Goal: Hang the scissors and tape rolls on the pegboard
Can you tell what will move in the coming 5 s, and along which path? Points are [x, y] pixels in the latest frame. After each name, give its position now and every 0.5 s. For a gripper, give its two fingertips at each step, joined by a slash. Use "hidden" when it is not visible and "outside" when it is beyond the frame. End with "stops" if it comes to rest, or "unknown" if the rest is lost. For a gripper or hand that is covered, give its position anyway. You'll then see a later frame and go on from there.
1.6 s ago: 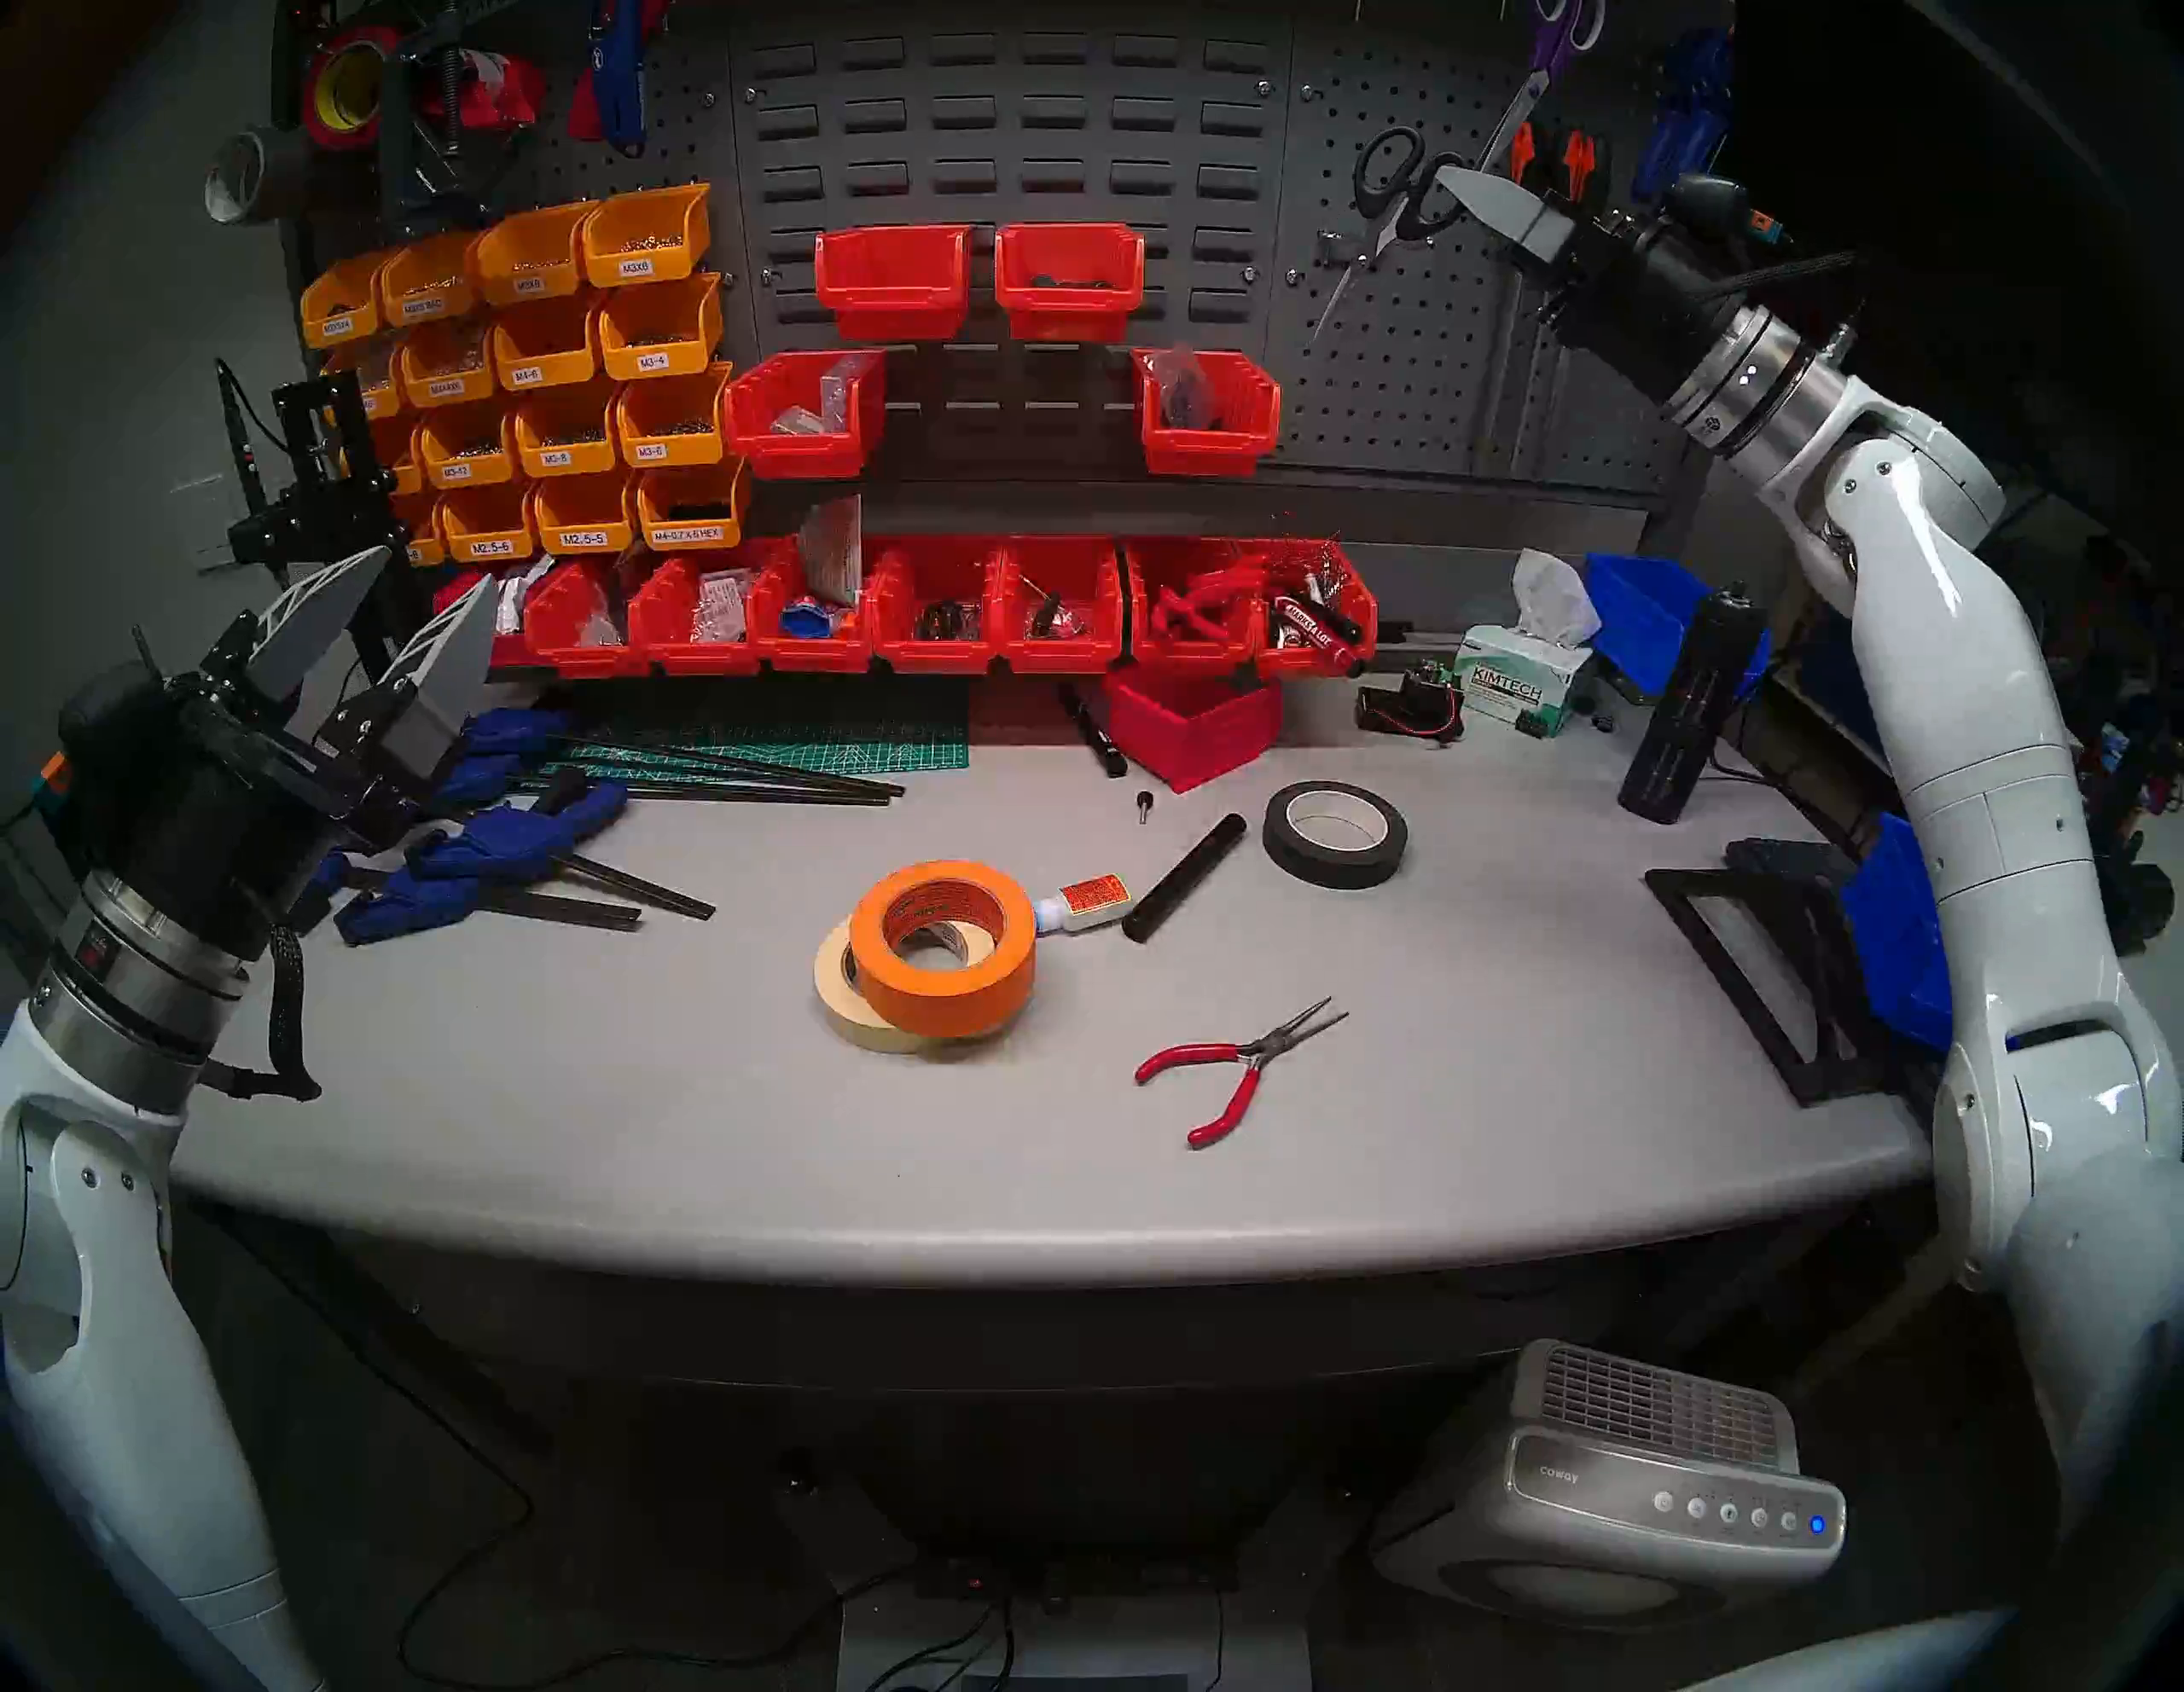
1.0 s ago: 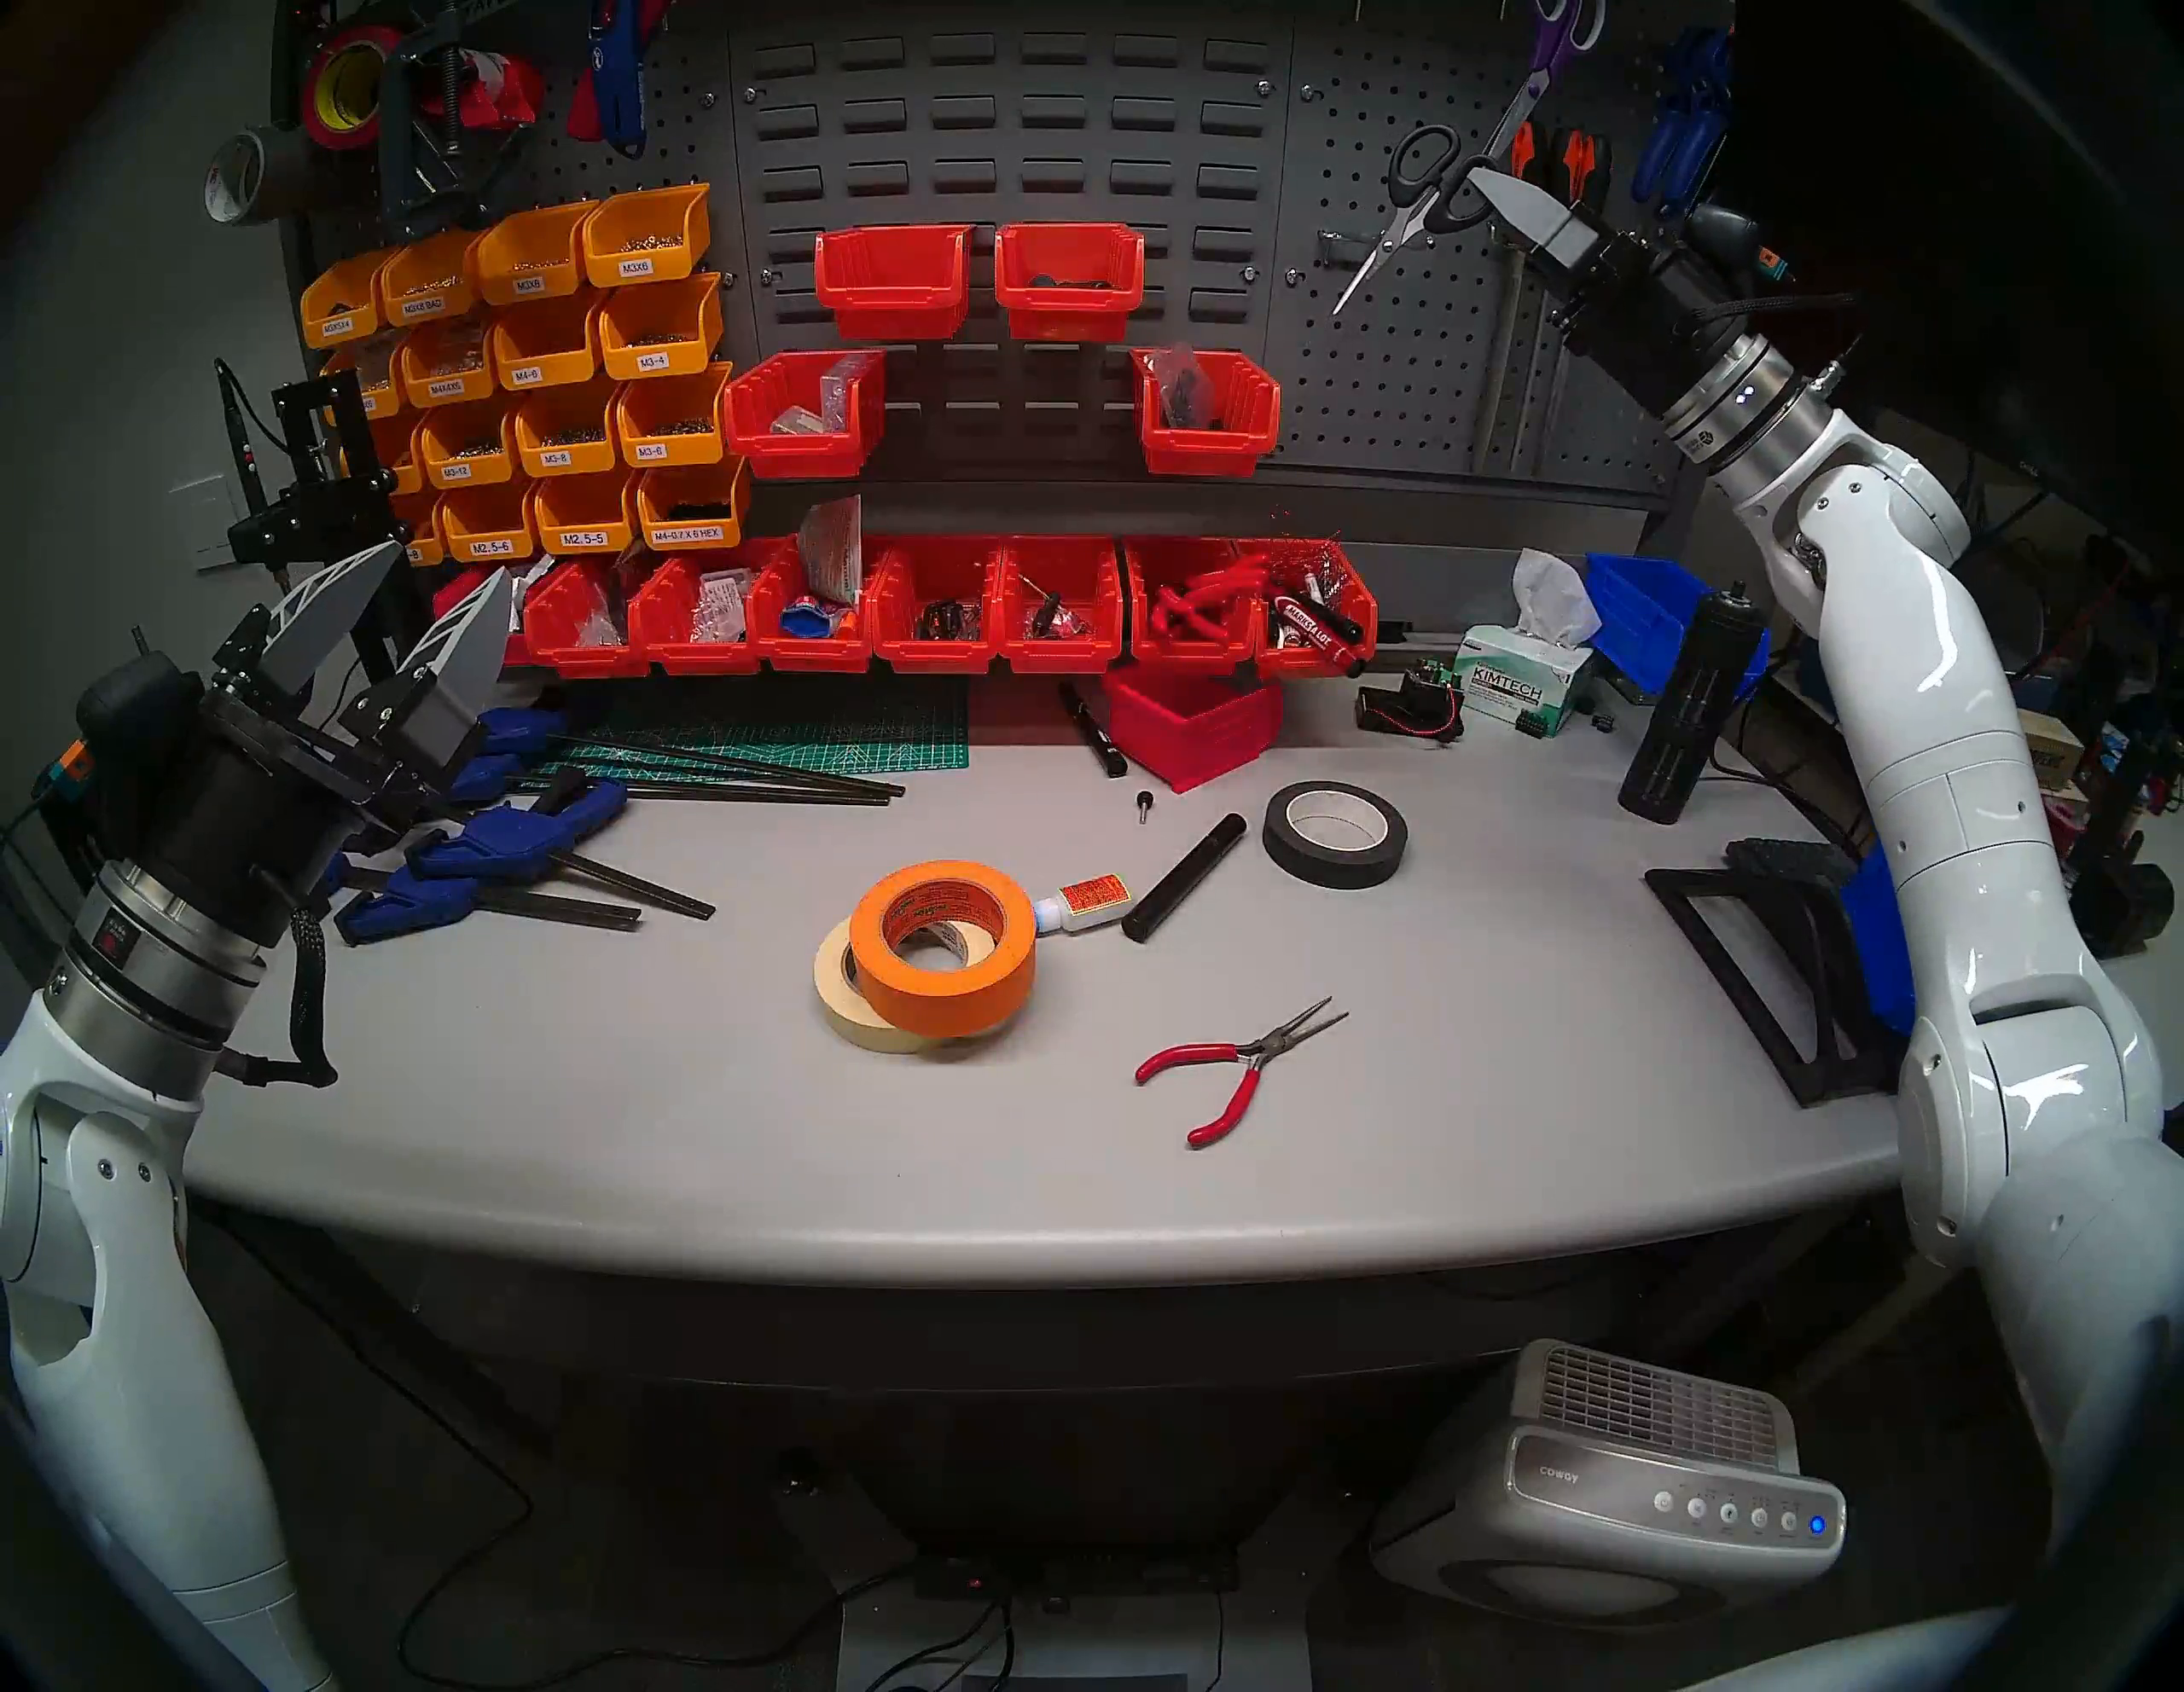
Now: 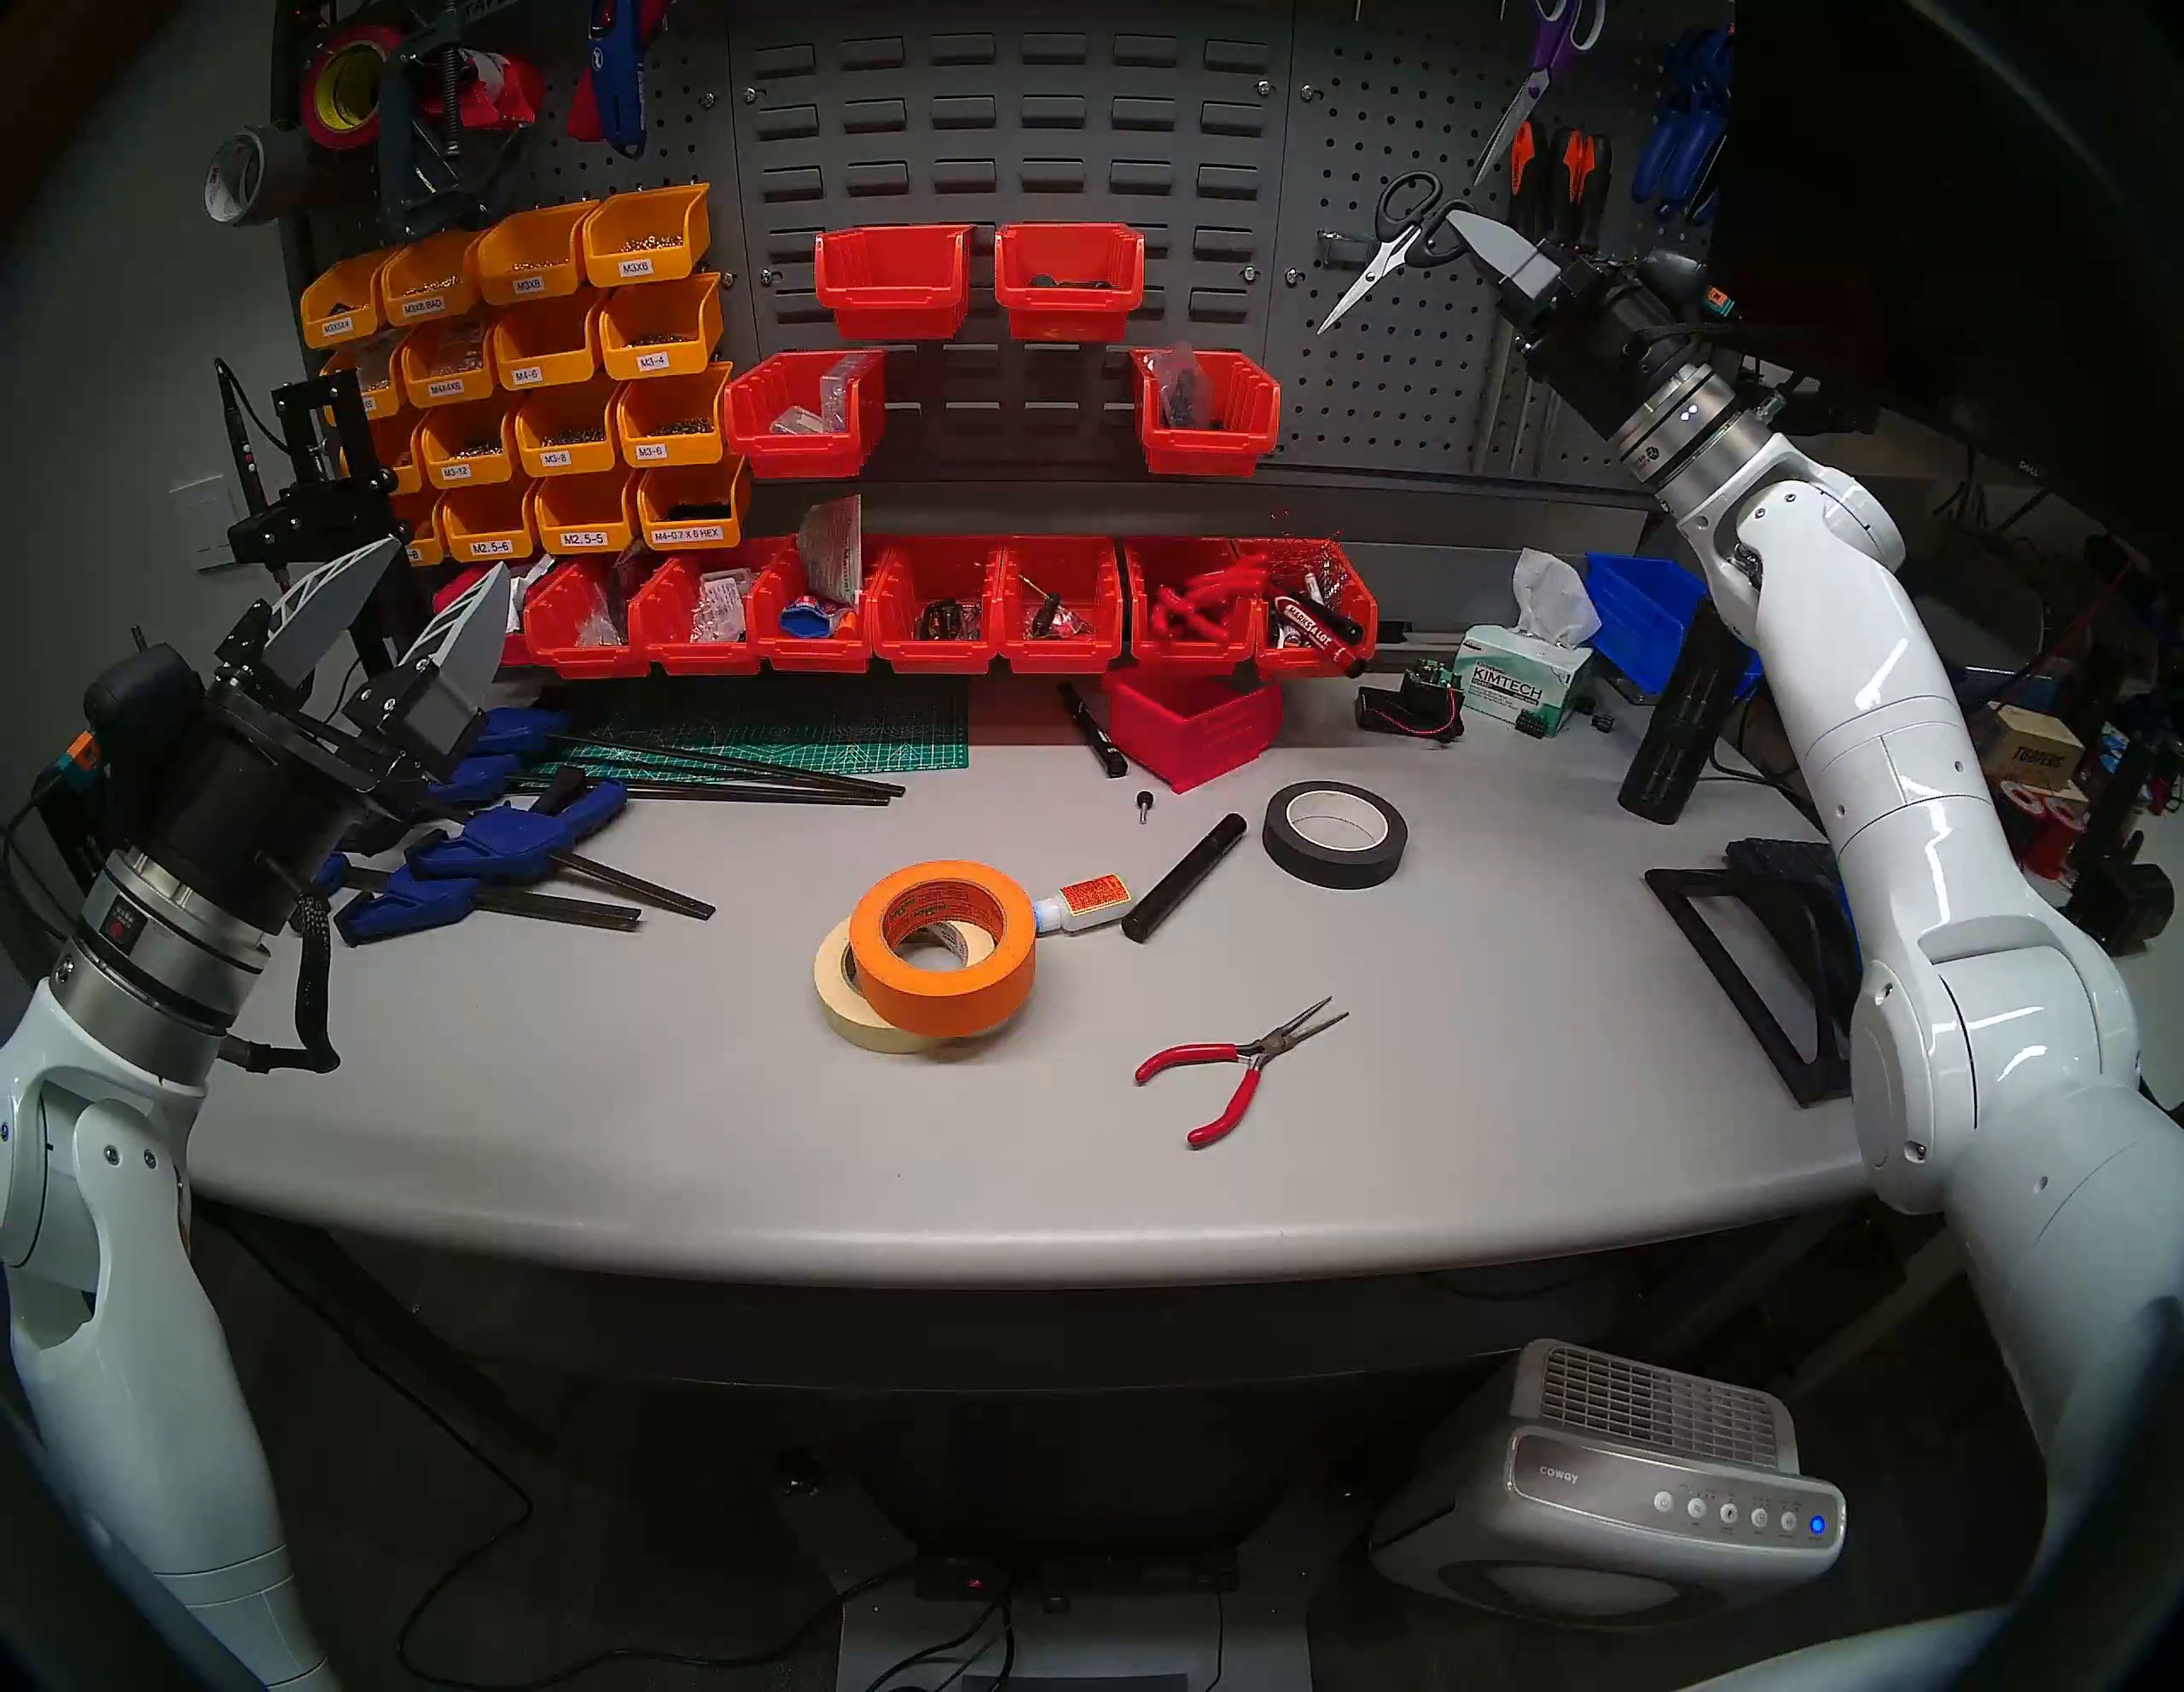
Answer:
black-handled scissors: [1396, 242] [1381, 244] [1369, 247] [1371, 252] [1370, 259] [1368, 265] [1363, 274] [1359, 285] stops
robot's left gripper: [332, 605]/[440, 639] [331, 594]/[441, 627] [331, 589]/[440, 622] [329, 582]/[438, 615] [318, 574]/[427, 606] [306, 570]/[415, 602] [304, 567]/[412, 599] [297, 565]/[405, 596] [298, 559]/[406, 590] stops
robot's right gripper: [1505, 256]/[1505, 255] [1466, 266]/[1466, 264] [1473, 259]/[1473, 258] [1478, 262]/[1478, 260] [1465, 272]/[1465, 271] [1464, 276]/[1464, 275] [1458, 286]/[1458, 285] [1450, 294]/[1450, 293] [1447, 308]/[1447, 307] [1443, 322]/[1439, 313] [1452, 346]/[1435, 307]

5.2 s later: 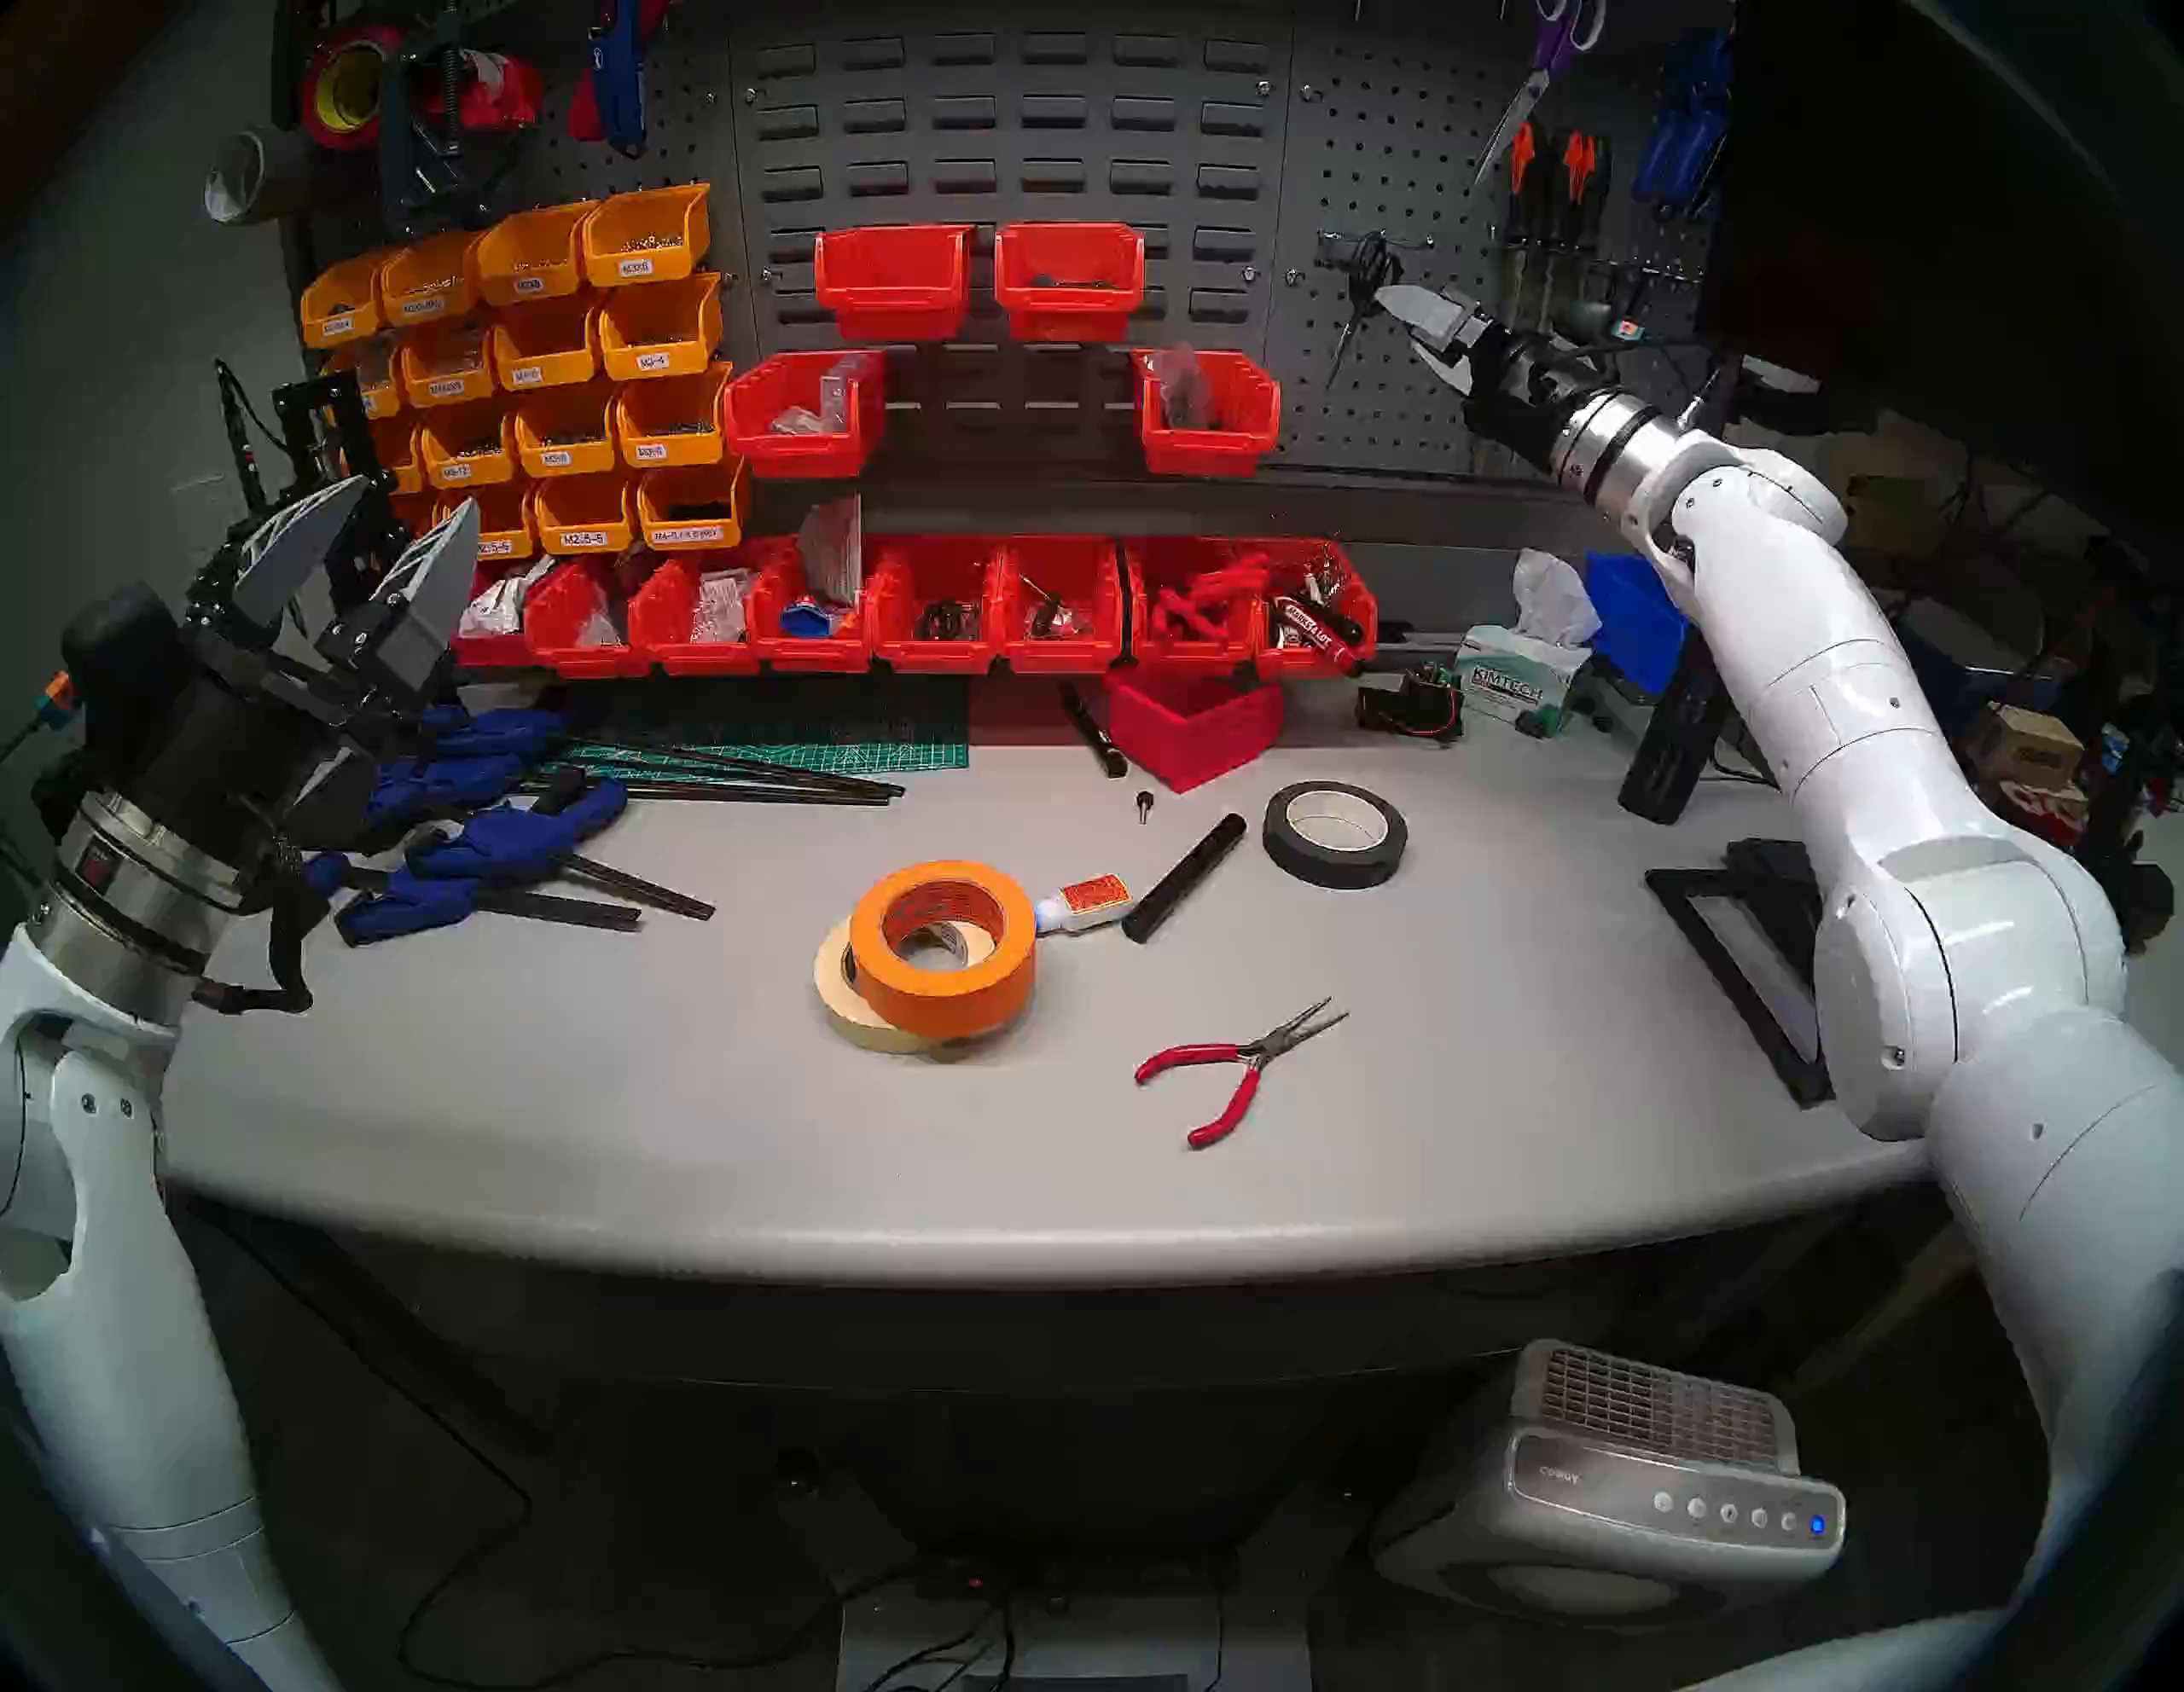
robot's left gripper: [298, 543]/[407, 575] [301, 538]/[411, 574] [312, 548]/[422, 587] [320, 564]/[429, 604] [331, 575]/[440, 616] [325, 581]/[434, 622] [317, 604]/[425, 642] [323, 615]/[430, 656] [313, 617]/[420, 660] stops
robot's right gripper: [1457, 363]/[1426, 318] [1442, 413]/[1395, 392] [1409, 432]/[1357, 440] [1339, 421]/[1295, 454] [1311, 486]/[1274, 531] [1322, 494]/[1277, 554] [1328, 549]/[1280, 631] [1383, 585]/[1324, 675] [1414, 570]/[1340, 661] [1454, 546]/[1362, 627] [1513, 571]/[1411, 608]

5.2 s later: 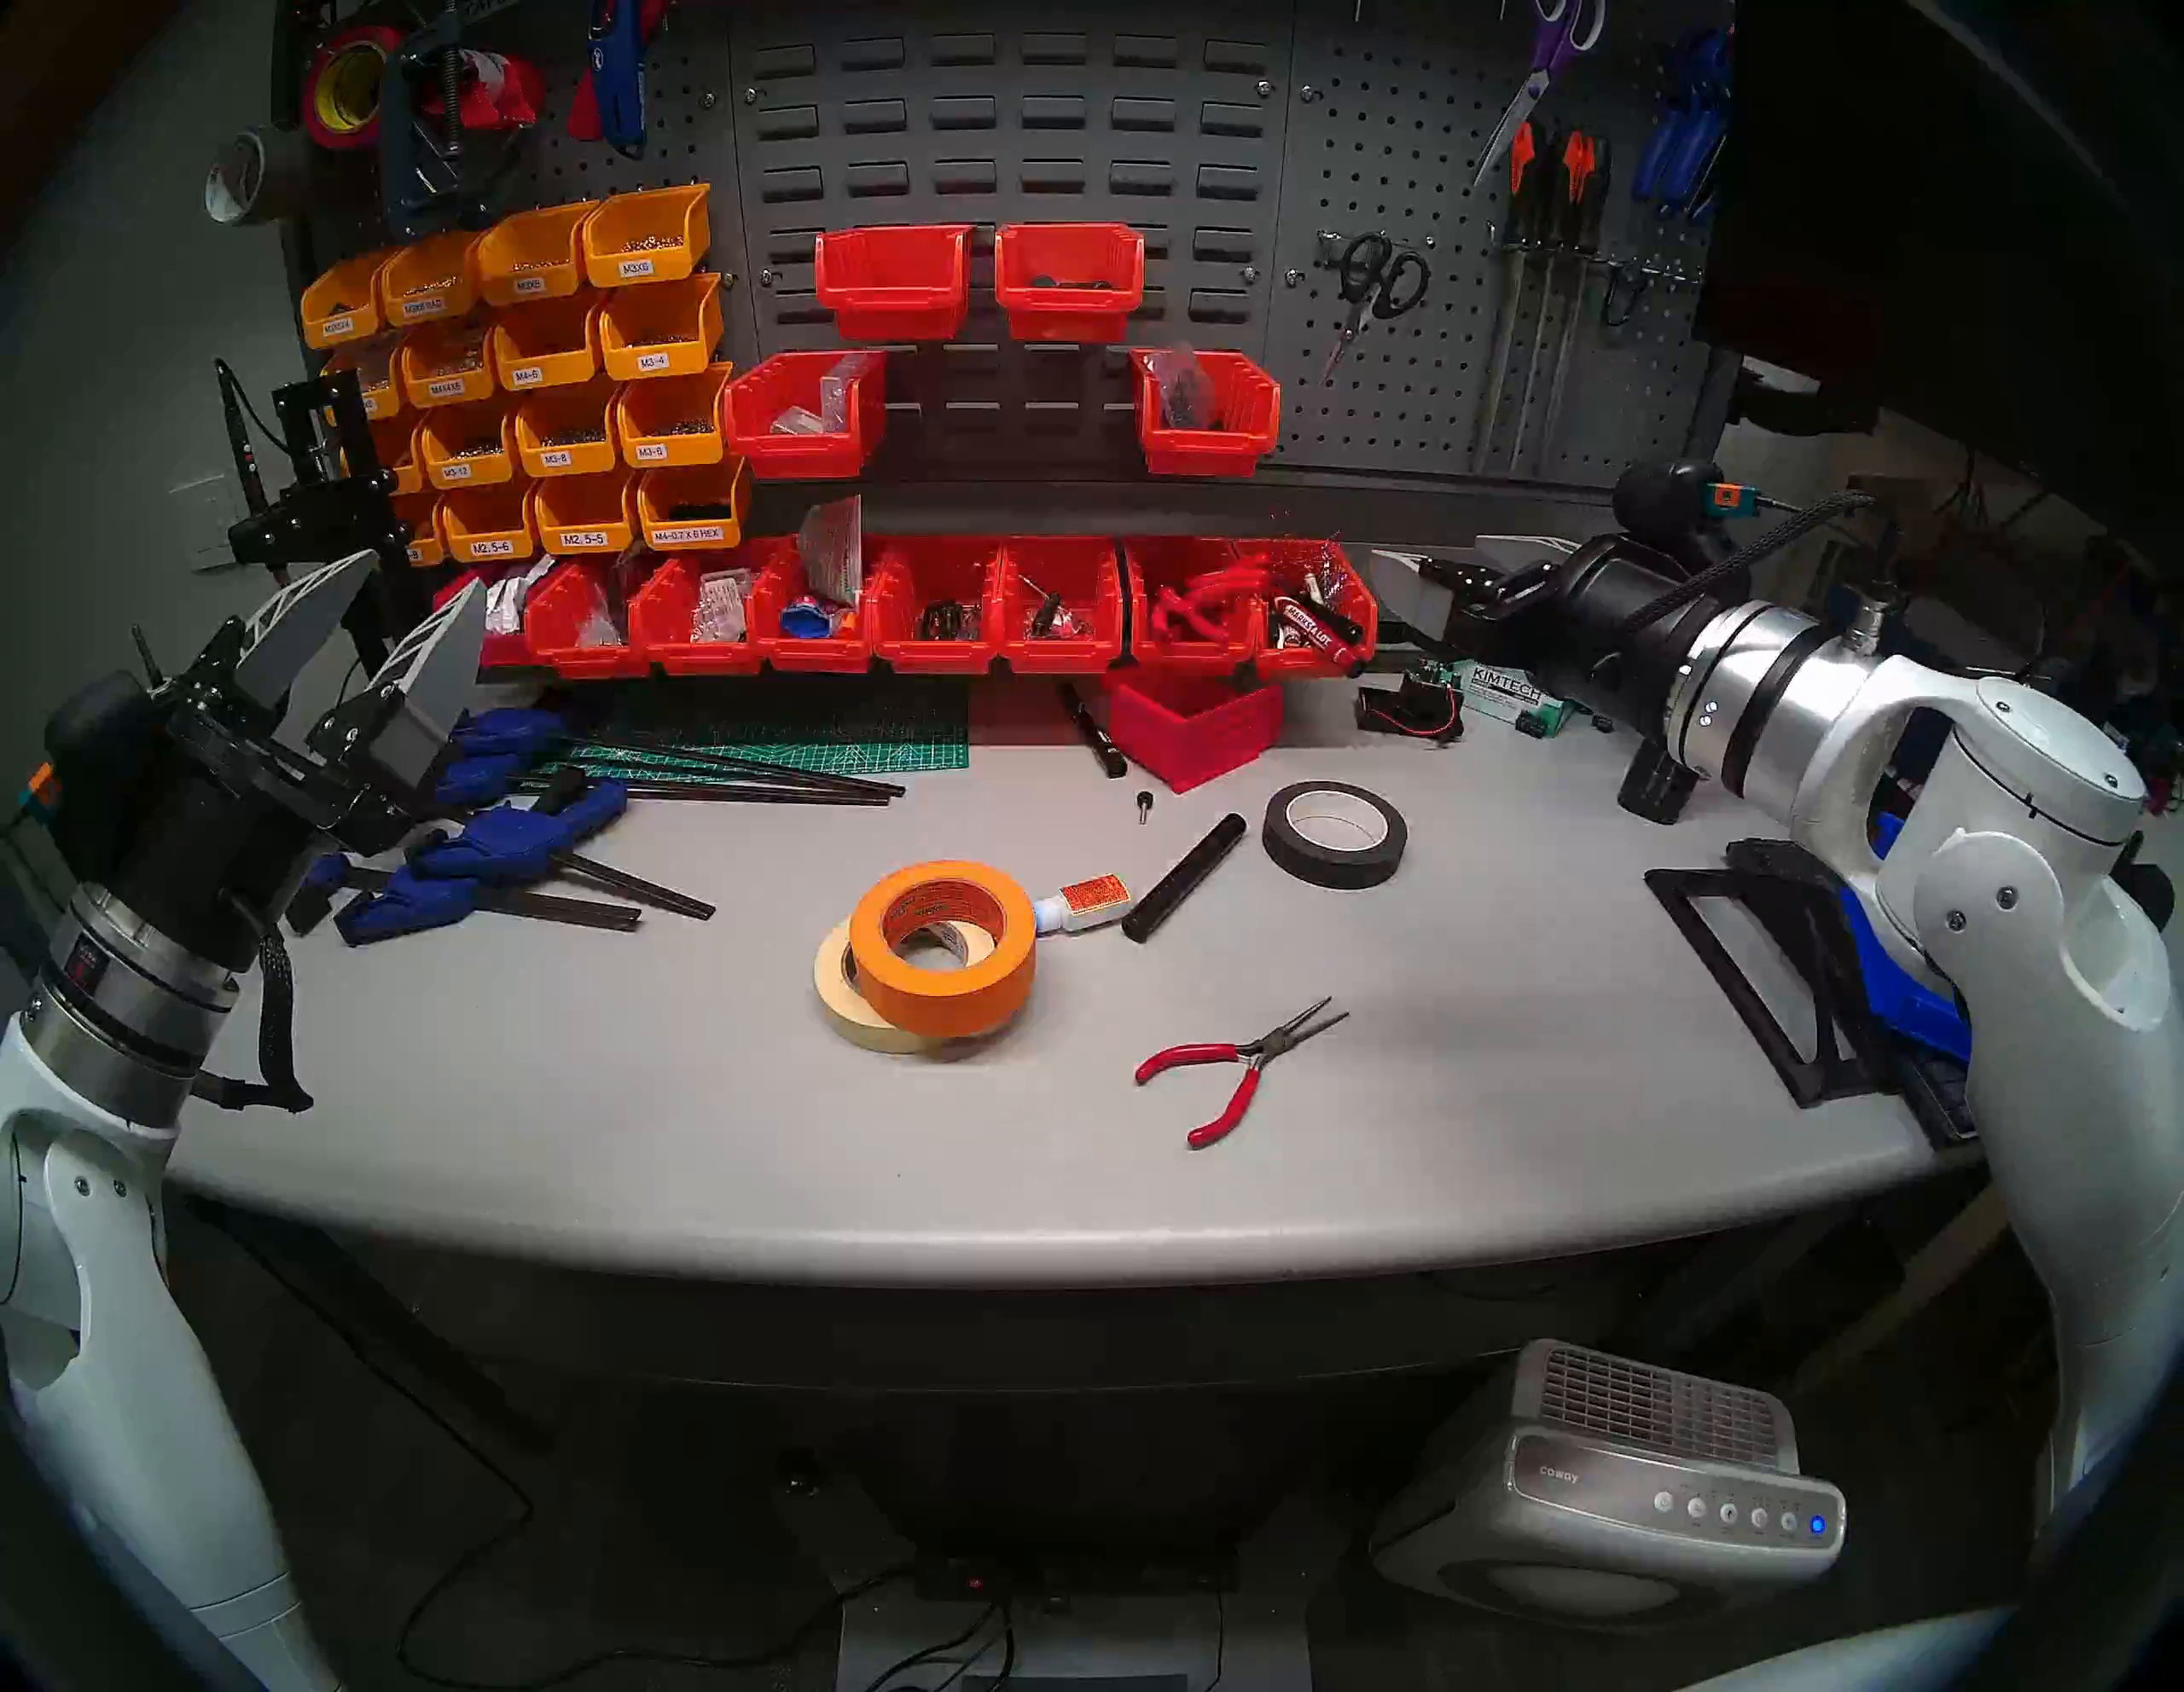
robot's right gripper: [1538, 570]/[1437, 586] [1503, 599]/[1409, 614] [1475, 601]/[1377, 632] [1495, 616]/[1395, 639] [1466, 629]/[1367, 657] [1301, 709]/[1204, 759] [1187, 798]/[1094, 858] [1150, 849]/[1064, 912] [1135, 861]/[1053, 925] [1093, 851]/[1013, 913] [1074, 834]/[996, 899]

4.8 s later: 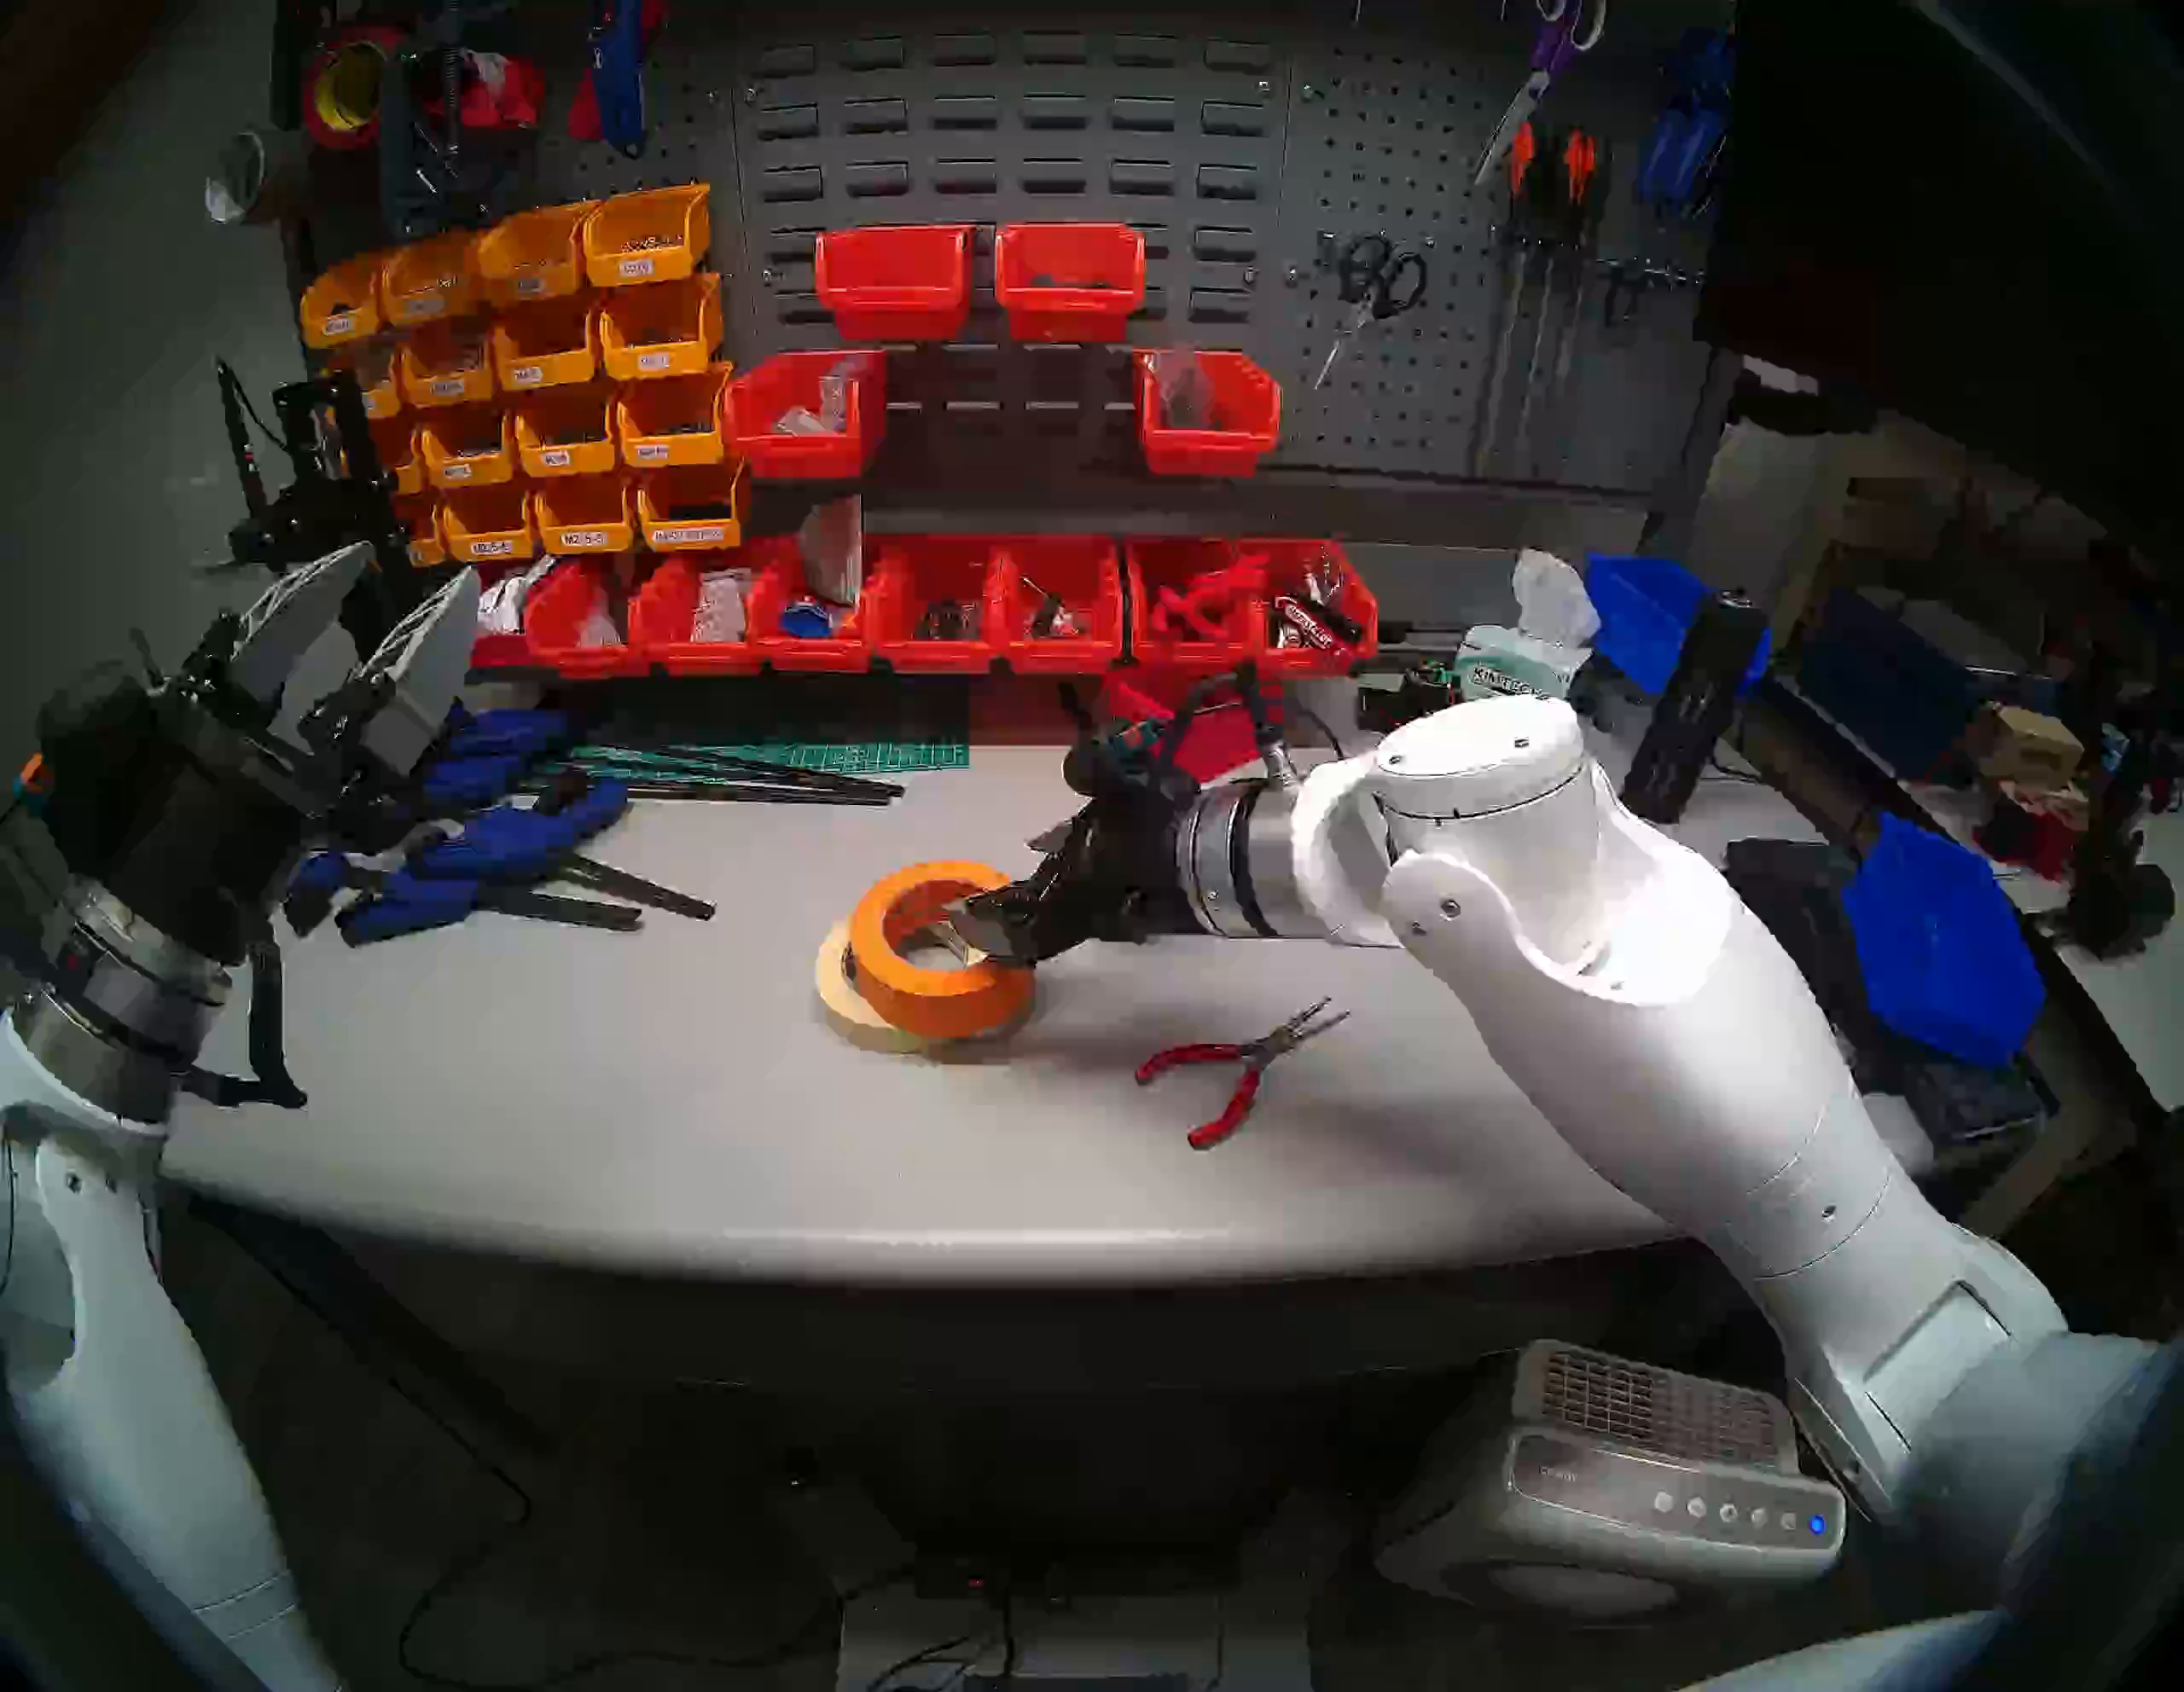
orange tape roll: [942, 948] [942, 948] [942, 948] [946, 948] [961, 946] [977, 945] [993, 922] [1014, 866] [1123, 669] [1327, 498] [1430, 465]
robot's right gripper: [1077, 848]/[998, 911] [1072, 828]/[994, 893] [1078, 824]/[1000, 887] [1062, 868]/[989, 938] [1079, 874]/[1008, 939] [1051, 898]/[1040, 908] [1076, 864]/[1068, 872] [1104, 820]/[1095, 827] [1228, 647]/[1218, 652] [1436, 508]/[1424, 510] [1548, 495]/[1535, 495]

